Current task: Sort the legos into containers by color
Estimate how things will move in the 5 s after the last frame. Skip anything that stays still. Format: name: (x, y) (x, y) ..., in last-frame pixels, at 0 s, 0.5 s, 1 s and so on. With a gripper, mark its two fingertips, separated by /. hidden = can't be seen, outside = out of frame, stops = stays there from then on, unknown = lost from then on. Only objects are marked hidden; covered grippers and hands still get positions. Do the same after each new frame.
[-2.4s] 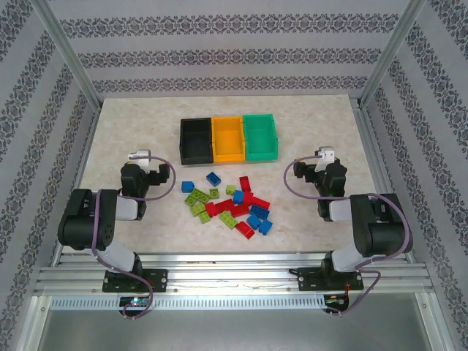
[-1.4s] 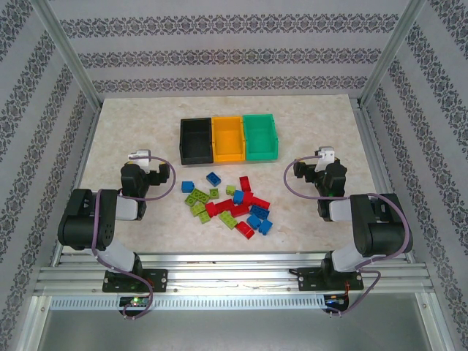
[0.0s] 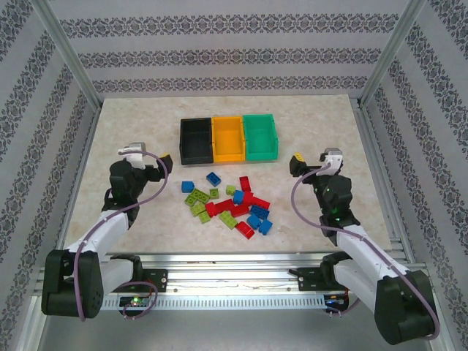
small blue brick: (188, 186) (188, 186) (188, 186) hidden hidden hidden hidden (202, 137) hidden hidden hidden
medium blue brick: (214, 178) (214, 178) (214, 178) (214, 178) (214, 178) (214, 178) (214, 178) (214, 178) (208, 171) (202, 161) (195, 151)
robot's left gripper: (142, 154)/(167, 154) (167, 192)/(186, 184) (179, 197)/(201, 191) (179, 189)/(202, 187) (183, 186)/(199, 185) (184, 178)/(194, 178) (181, 144)/(198, 143) (174, 163)/(192, 161) (156, 181)/(173, 177) stops
robot's right gripper: (297, 153)/(323, 153) (260, 180)/(282, 177) (251, 180)/(274, 176) (249, 180)/(272, 175) (249, 181)/(272, 175) (250, 179)/(273, 174) (249, 179)/(273, 174) (217, 184)/(236, 176) (207, 180)/(221, 174) (209, 181)/(214, 178) (189, 135)/(202, 131)

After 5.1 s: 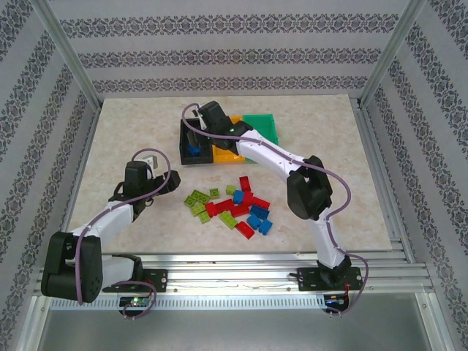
small blue brick: (238, 197) hidden hidden hidden hidden hidden hidden (192, 140) stops
robot's right gripper: (193, 137)/(206, 133) (227, 186)/(238, 181) (233, 198)/(244, 191) (231, 199)/(242, 190) (233, 203)/(239, 198) (218, 174)/(225, 170) (192, 141)/(204, 137) (229, 180)/(242, 174) (261, 220)/(275, 216) (257, 228)/(270, 225) (250, 226)/(267, 220)

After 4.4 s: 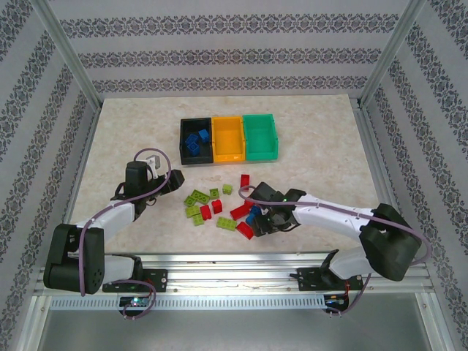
long blue brick: (260, 212) hidden hidden hidden (263, 197) (263, 197) (263, 197) (263, 197) (237, 179) (211, 161) (197, 153)
small blue brick: hidden hidden (260, 224) (240, 199) (206, 157) (200, 147) stops
robot's right gripper: (258, 230)/(271, 226) (251, 226)/(266, 221) (252, 224)/(261, 221) (234, 194)/(243, 191) (193, 144)/(204, 142) (207, 164)/(221, 160) (261, 196)/(276, 194) (255, 197)/(267, 195) (252, 191)/(259, 190) (206, 147)/(213, 146) (193, 142)/(206, 139)

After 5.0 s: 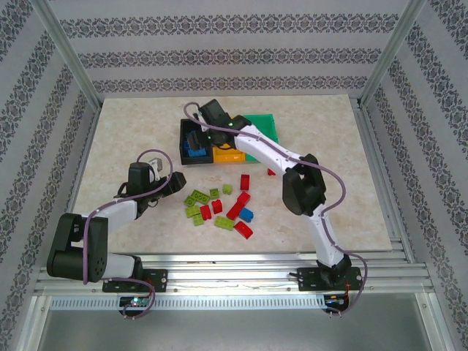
small blue brick: (246, 215) (246, 215) hidden hidden hidden (196, 142) stops
robot's right gripper: (193, 143)/(207, 139) (225, 179)/(237, 175) (241, 213)/(253, 207) (241, 219)/(252, 213) (235, 206)/(242, 202) (194, 143)/(202, 141) (196, 145)/(206, 144) (218, 190)/(229, 186) (216, 203)/(226, 197) (211, 209)/(221, 203) (213, 203)/(220, 198)

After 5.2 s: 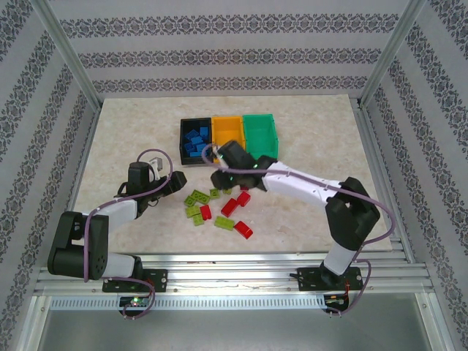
small red brick: (244, 198) (244, 198) (244, 198) hidden hidden hidden hidden hidden (222, 143) stops
robot's right gripper: (216, 180)/(224, 177) (222, 139)/(234, 137) (236, 183)/(249, 180) (239, 203)/(252, 199) (235, 201)/(247, 197) (236, 194)/(252, 192) (234, 190)/(243, 188) (228, 170)/(238, 169) (220, 141)/(235, 139) (241, 172)/(256, 169) (267, 174)/(283, 174)

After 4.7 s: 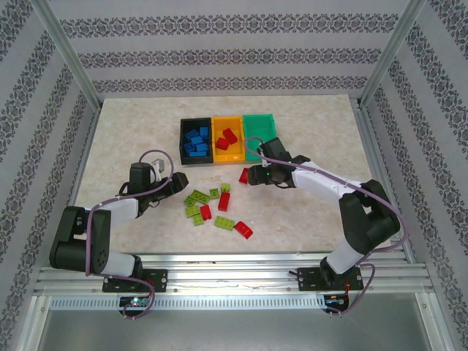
long red brick: hidden hidden (276, 170) (275, 171) (271, 167) (272, 165) hidden hidden hidden hidden (229, 148)
robot's right gripper: (252, 177)/(268, 175) (271, 172)/(287, 173) (268, 169)/(286, 169) (269, 172)/(285, 171) (272, 175)/(281, 174) (265, 165)/(288, 164) (267, 167)/(282, 166) (258, 169)/(272, 167) (226, 139)/(245, 136) (232, 162)/(254, 159) (238, 172)/(259, 169)

